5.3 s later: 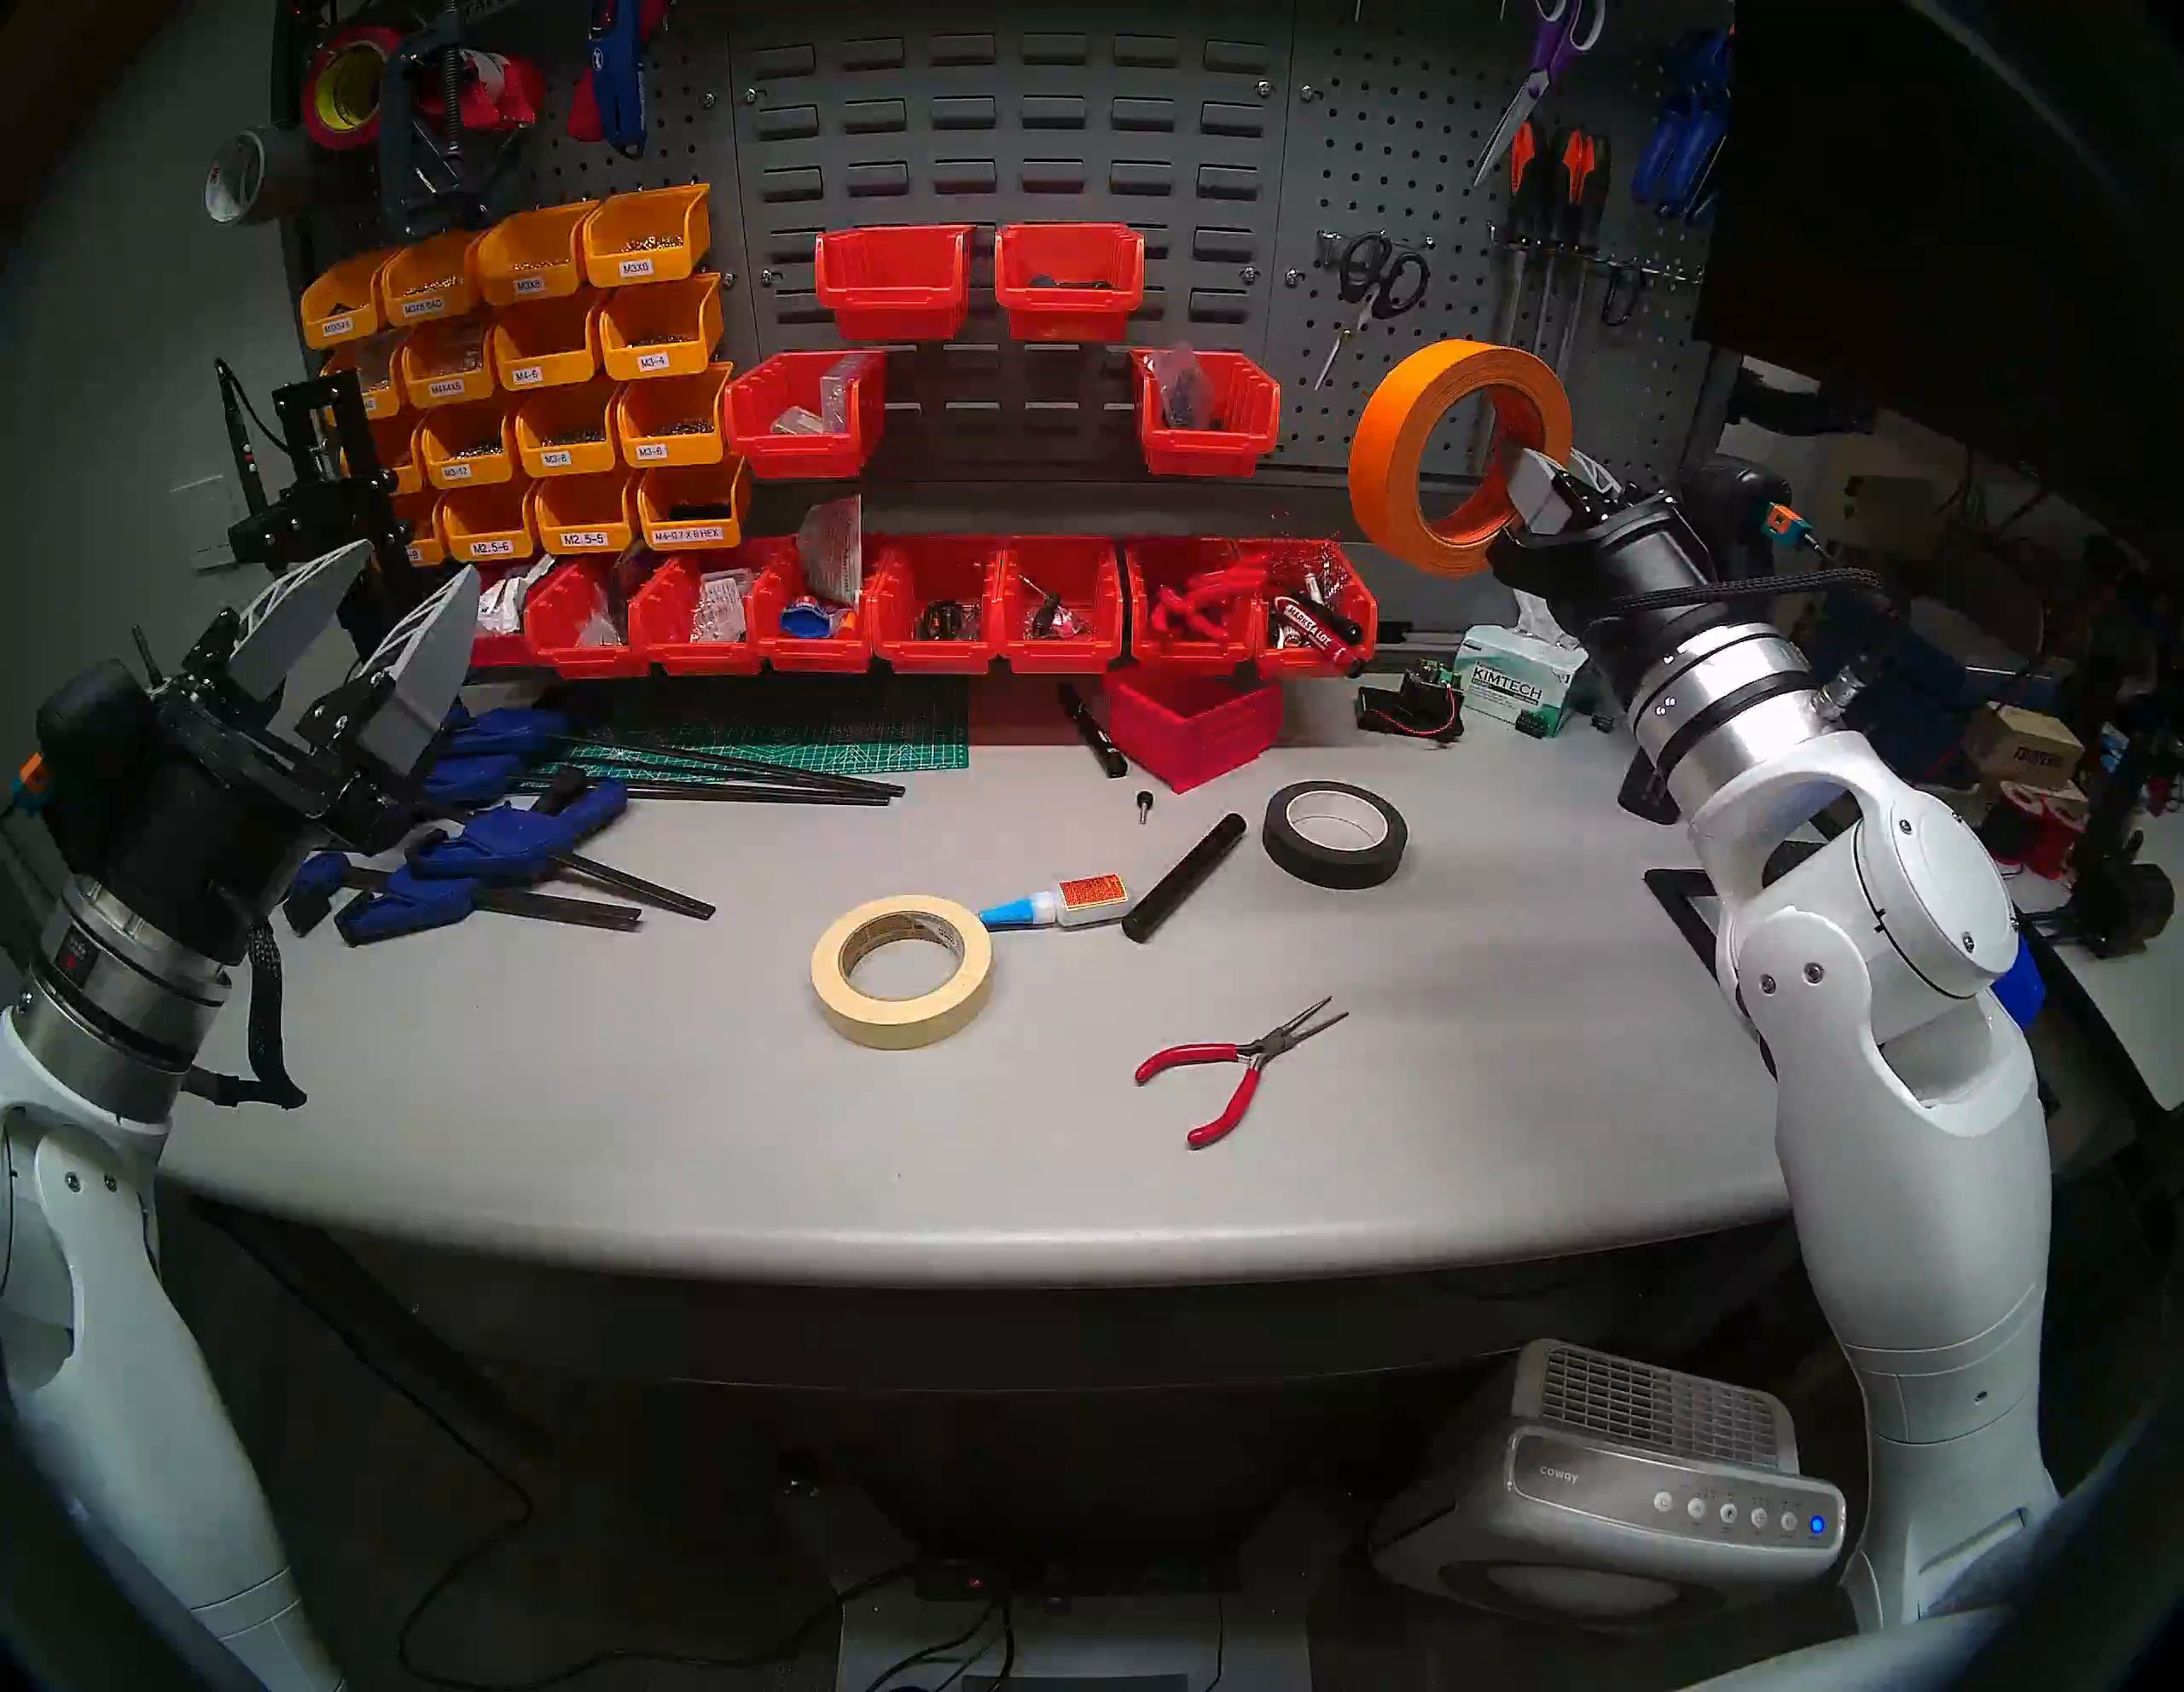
orange tape roll: [1460, 457] [1508, 430] [1489, 403] [1501, 359] [1503, 345] [1480, 315] [1471, 287] [1467, 261] [1448, 251] [1416, 259] [1416, 242]
robot's right gripper: [1572, 491]/[1559, 489] [1614, 464]/[1603, 461] [1588, 438]/[1577, 435] [1606, 389]/[1594, 386] [1609, 378]/[1598, 374] [1572, 350]/[1561, 346] [1570, 299]/[1559, 295] [1561, 278]/[1550, 274] [1541, 271]/[1529, 267] [1505, 279]/[1494, 276] [1507, 257]/[1496, 254]

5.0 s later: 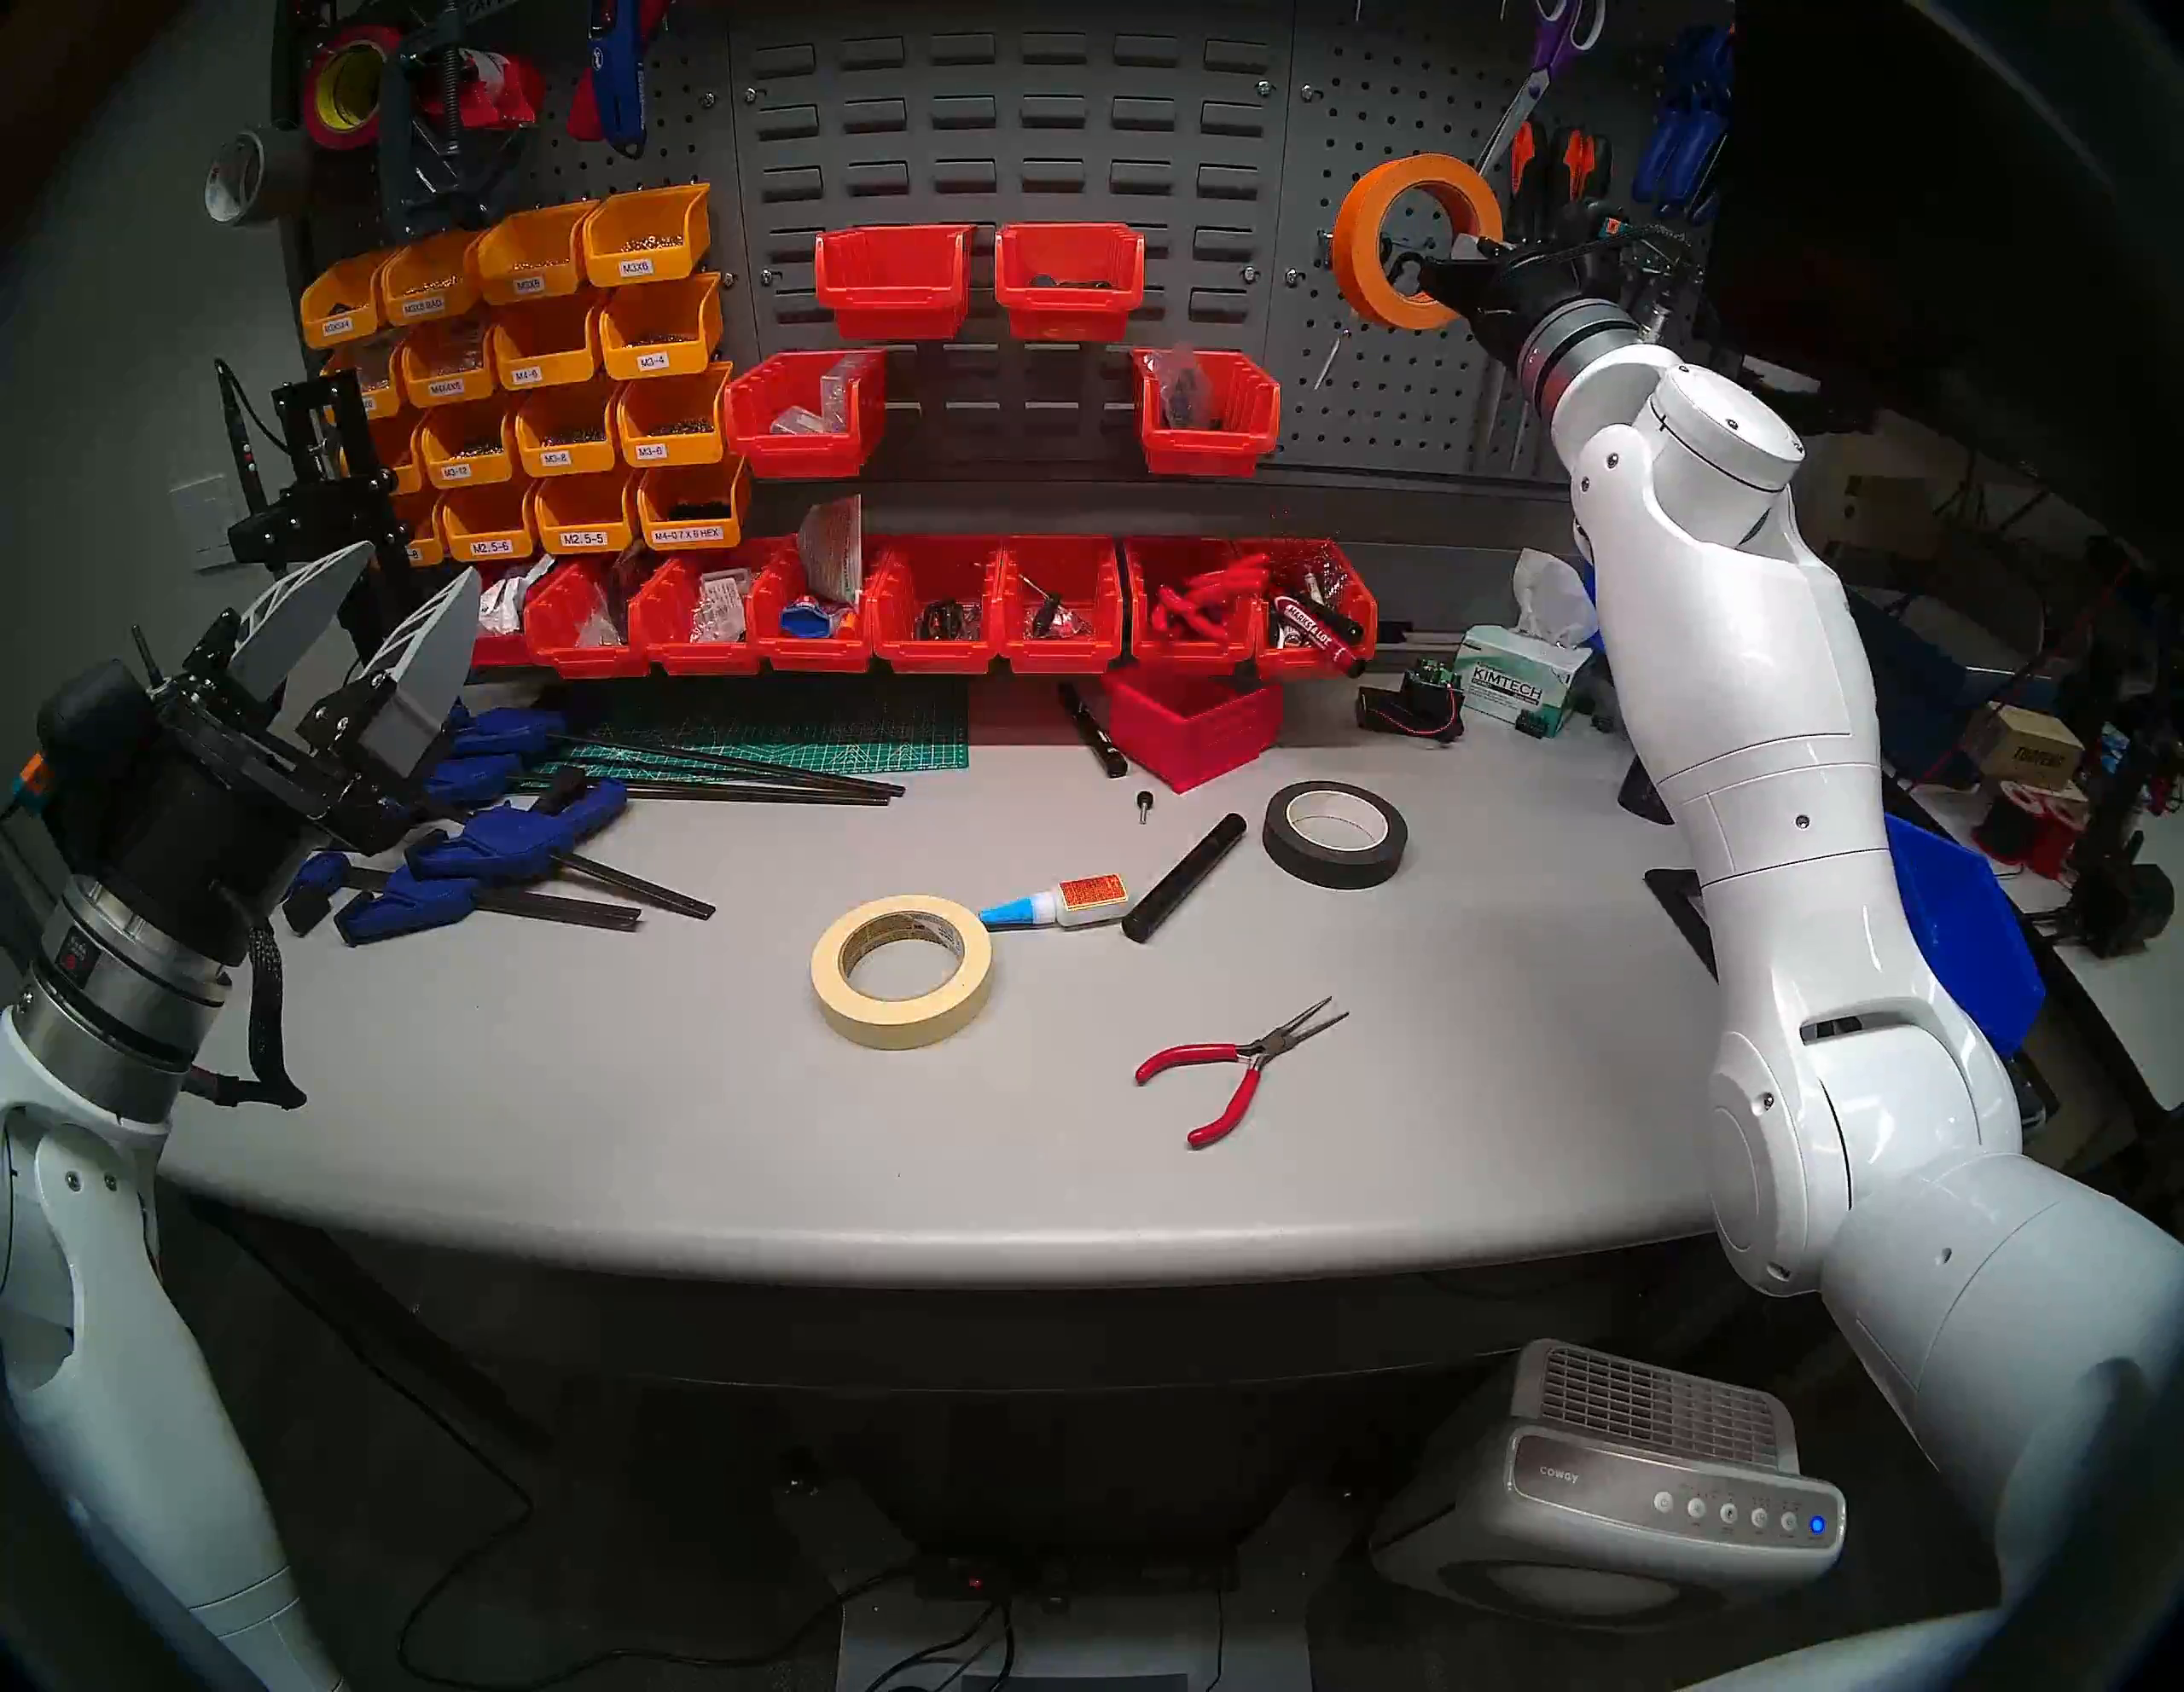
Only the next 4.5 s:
orange tape roll: [1416, 242] [1430, 256] [1408, 270] [1395, 272] [1396, 270] [1395, 270] [1390, 271] stops
robot's right gripper: [1507, 257]/[1496, 254] [1520, 269]/[1510, 266] [1511, 280]/[1501, 277] [1472, 283]/[1463, 281] [1480, 284]/[1471, 282] [1474, 285]/[1465, 283] [1463, 286]/[1455, 284] [1461, 283]/[1444, 278] [1481, 275]/[1443, 264] [1520, 292]/[1443, 274]

